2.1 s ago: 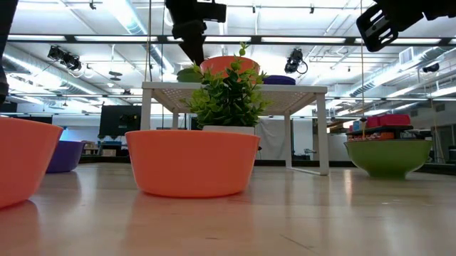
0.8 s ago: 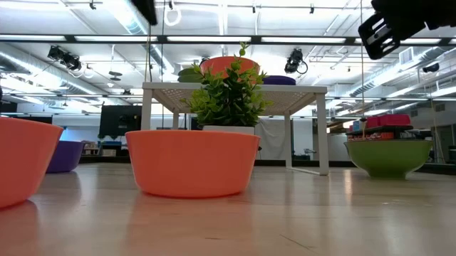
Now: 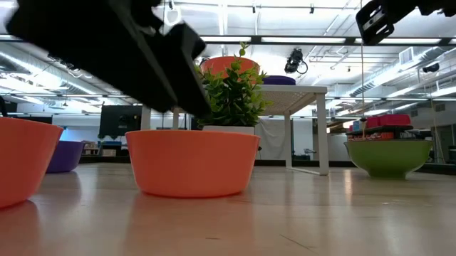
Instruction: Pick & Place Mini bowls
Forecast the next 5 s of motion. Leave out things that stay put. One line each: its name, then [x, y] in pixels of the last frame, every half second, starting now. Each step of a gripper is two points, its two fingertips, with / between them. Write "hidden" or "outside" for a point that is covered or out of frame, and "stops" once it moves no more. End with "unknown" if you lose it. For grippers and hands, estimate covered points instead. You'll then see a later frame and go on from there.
orange plastic bowl: [192, 163] [192, 163] [210, 98] [242, 14] [235, 43] [230, 57] [229, 64] [229, 70] stops
robot's left gripper: [202, 114]/[163, 108] [185, 143]/[165, 148] [165, 140]/[165, 140] outside [238, 37]/[238, 37] [235, 49]/[235, 49] [235, 49]/[236, 48] [234, 44]/[236, 39] [180, 13]/[177, 8] [156, 33]/[155, 26] [164, 45]/[163, 39]
robot's right gripper: outside outside outside outside outside outside outside outside outside/[369, 1] outside outside

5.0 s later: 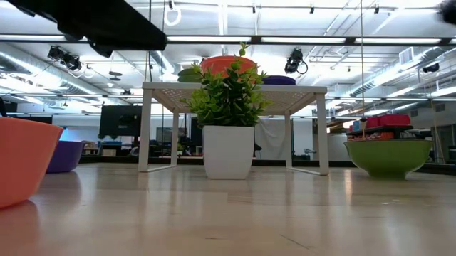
purple plastic bowl: hidden hidden hidden hidden hidden [279, 20] [274, 66] [274, 75] [274, 76] stops
robot's right gripper: outside outside outside outside outside [307, 2]/[307, 2] [287, 60]/[287, 60] [288, 71]/[287, 71] [286, 70]/[282, 69] [288, 65]/[283, 64] [284, 69]/[284, 69]

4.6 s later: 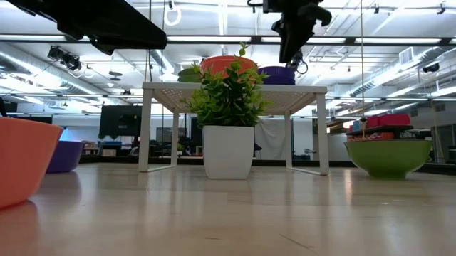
green ceramic bowl: [388, 157] [388, 157] [388, 157] [388, 155] [387, 149] [386, 142] [385, 82] [366, 25] [359, 4] [336, 6] [312, 8]
robot's left gripper: [165, 44]/[163, 39] [165, 44]/[163, 39] [165, 44]/[163, 39] [164, 44]/[161, 38] [169, 49]/[166, 43] [169, 49]/[166, 43] [188, 21]/[182, 11] outside outside outside outside
robot's right gripper: [287, 62]/[284, 62] [284, 69]/[284, 69] [293, 41]/[293, 41] [408, 78]/[404, 80] [406, 137]/[387, 134] [407, 151]/[403, 150] [433, 64]/[431, 65] outside outside outside outside

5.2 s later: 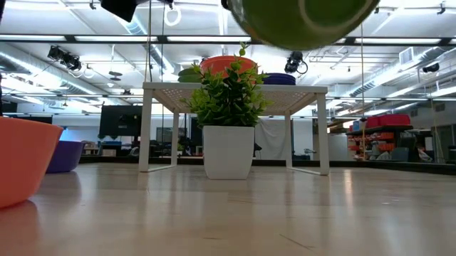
green ceramic bowl: [303, 9] [261, 9] [217, 28] [201, 58] [199, 68] [199, 71] [199, 72] [199, 72] [199, 74] stops
robot's left gripper: outside outside [214, 8]/[214, 8] [210, 58]/[210, 58] [210, 69]/[210, 69] [213, 68]/[216, 67] [216, 56]/[218, 55] [220, 70]/[221, 70] [207, 45]/[207, 45] [207, 70]/[208, 70] [205, 52]/[205, 52]

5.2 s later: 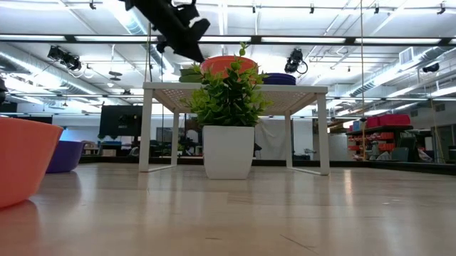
purple plastic bowl: [53, 156] [53, 156] [53, 156] [53, 156] [53, 156] [53, 156] [55, 133] hidden hidden hidden [261, 0]
robot's left gripper: [203, 62]/[203, 62] [206, 74]/[207, 74] [199, 38]/[199, 38] [87, 15]/[87, 15] [23, 102]/[11, 102] [27, 146]/[14, 152] [24, 145]/[23, 145] outside outside outside outside

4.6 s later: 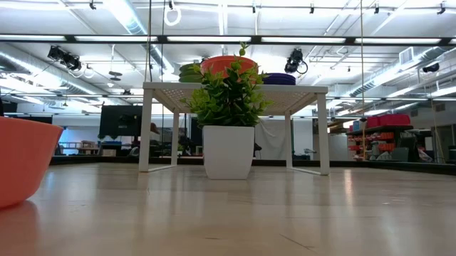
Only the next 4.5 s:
purple plastic bowl: hidden [261, 0] [269, 11] [270, 52] [271, 66] [273, 72] [274, 78] stops
orange plastic bowl: [4, 161] [4, 161] [4, 161] [4, 161] [4, 161] [4, 161] [4, 161] [9, 162] [17, 162] [24, 163]
robot's right gripper: outside outside outside [275, 47]/[275, 47] [276, 67]/[276, 67] [278, 68]/[276, 68] [302, 33]/[297, 39] outside/[368, 12] outside outside

